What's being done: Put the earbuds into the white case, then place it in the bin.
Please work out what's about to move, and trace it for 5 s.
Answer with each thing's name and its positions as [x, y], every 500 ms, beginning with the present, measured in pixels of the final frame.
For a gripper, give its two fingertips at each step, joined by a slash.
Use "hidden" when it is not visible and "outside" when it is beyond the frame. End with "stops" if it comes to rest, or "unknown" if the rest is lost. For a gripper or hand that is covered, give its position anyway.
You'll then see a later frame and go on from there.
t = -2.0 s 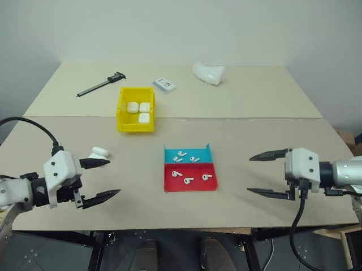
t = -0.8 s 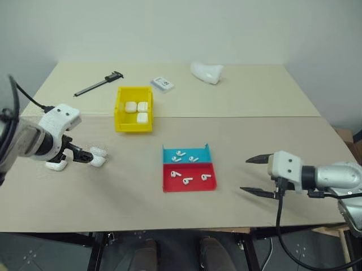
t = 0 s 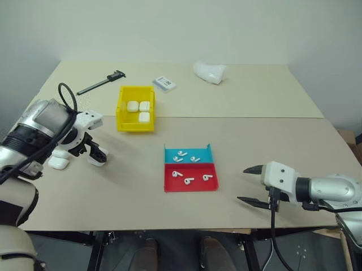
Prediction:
white earbud charging case: [98, 156] [98, 156] [98, 156] [96, 151] [134, 134] [160, 172] [162, 176] stops
white earbud: [207, 177] [207, 177] [207, 177] [207, 177] [207, 177] [207, 177] [207, 177] [206, 180] [206, 183] [207, 185] hidden
left gripper: [96, 148]/[105, 161] [97, 149]/[107, 163] [97, 150]/[109, 164] [93, 145]/[103, 158] [128, 129]/[143, 147] [159, 160]/[168, 183] [162, 164]/[170, 187] stops
right gripper: [243, 172]/[236, 197] [244, 173]/[238, 198] [244, 174]/[238, 199] [244, 172]/[238, 196] [245, 150]/[244, 181] [207, 156]/[215, 186] [206, 166]/[211, 182] [205, 172]/[208, 184] [205, 175]/[208, 186] [205, 179]/[208, 188] [206, 180]/[209, 188]

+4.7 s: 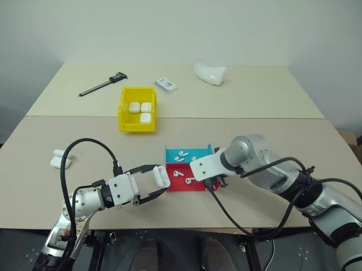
white earbud charging case: [161, 177] [162, 178] [163, 178] [164, 177] [167, 169] [174, 157] [176, 156] [176, 158] [175, 159] [155, 186] [153, 194]
white earbud: [207, 186] hidden hidden hidden hidden [195, 123] [185, 138] [178, 149] [179, 151] [158, 179] [155, 187]
left gripper: [161, 165]/[169, 187] [162, 166]/[169, 188] [163, 167]/[170, 189] [163, 166]/[171, 188] [165, 157]/[176, 180] [171, 144]/[185, 173] [174, 143]/[188, 175] [173, 144]/[188, 177] [173, 145]/[187, 177] [153, 174]/[164, 201] [151, 182]/[160, 207]
right gripper: [205, 180]/[208, 188] [207, 180]/[210, 188] [209, 181]/[211, 187] [207, 177]/[210, 183] [199, 145]/[199, 151] [193, 117]/[191, 128] [182, 130]/[181, 144] [176, 141]/[175, 155] [176, 138]/[176, 160] [187, 122]/[187, 141] [189, 128]/[192, 143]

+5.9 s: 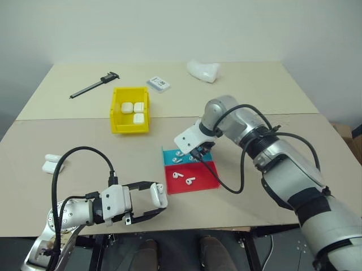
white earbud: [193, 158] [193, 158] [193, 158] hidden hidden hidden hidden [199, 152] [196, 153] [193, 153] [192, 154]
right gripper: [189, 150]/[197, 159] [189, 152]/[197, 161] [190, 152]/[196, 161] [191, 152]/[197, 160] [193, 152]/[198, 158] [194, 151]/[199, 157] [197, 146]/[204, 153] [201, 139]/[210, 148] [196, 143]/[205, 152] [192, 147]/[201, 156] [188, 148]/[197, 157]

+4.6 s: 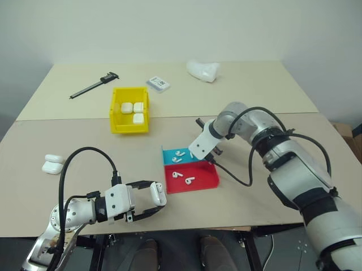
right gripper: [191, 148]/[200, 157] [188, 149]/[197, 157] [188, 149]/[196, 158] [187, 151]/[197, 159] [189, 155]/[199, 163] [193, 155]/[203, 161] [197, 154]/[206, 160] [198, 148]/[207, 155] [197, 149]/[202, 156] stops

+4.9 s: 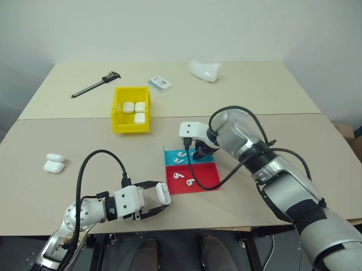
white earbud charging case: [163, 194] [163, 194] [163, 194] [163, 194] [163, 194] [164, 191] [171, 175] [192, 152] [195, 150] stops
white earbud: [164, 187] [164, 187] [164, 187] [164, 187] [164, 187] [165, 185] [172, 168] [194, 145] [196, 142] stops
white earbud: [195, 155] hidden [193, 154] [193, 154] [193, 154] [192, 154] hidden [214, 113] [207, 141] [201, 150] [201, 153]
left gripper: [161, 182]/[169, 204] [161, 182]/[169, 204] [161, 182]/[169, 204] [161, 182]/[169, 204] [161, 182]/[169, 204] [162, 179]/[170, 202] [168, 163]/[179, 187] [187, 140]/[203, 167] [189, 137]/[205, 165] stops
right gripper: [196, 150]/[193, 158] [194, 151]/[192, 158] [195, 151]/[193, 157] [193, 151]/[192, 157] [193, 151]/[193, 156] [194, 145]/[194, 150] [204, 117]/[201, 124] [215, 109]/[210, 118] [207, 137]/[202, 147] [201, 144]/[197, 156] [205, 141]/[201, 159]

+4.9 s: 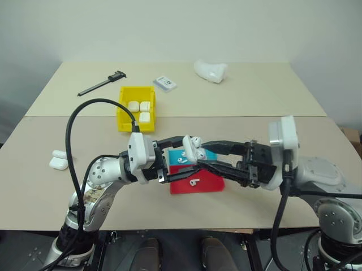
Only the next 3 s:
white earbud charging case: [195, 150] [199, 148] [212, 146] [213, 147] [208, 141] [143, 62] [137, 98]
white earbud: [201, 154] [204, 153] [217, 150] [218, 155] hidden hidden hidden
left gripper: [189, 137]/[205, 165] [193, 137]/[208, 163] [205, 134]/[219, 160] [206, 134]/[221, 160] [204, 130]/[215, 154] [131, 59]/[154, 69] [125, 87]/[147, 89]
right gripper: [201, 145]/[197, 162] [219, 124]/[216, 145] [200, 133]/[199, 136] [194, 142]/[193, 146] [205, 131]/[205, 134] [227, 115]/[226, 117] [226, 128]/[226, 131]

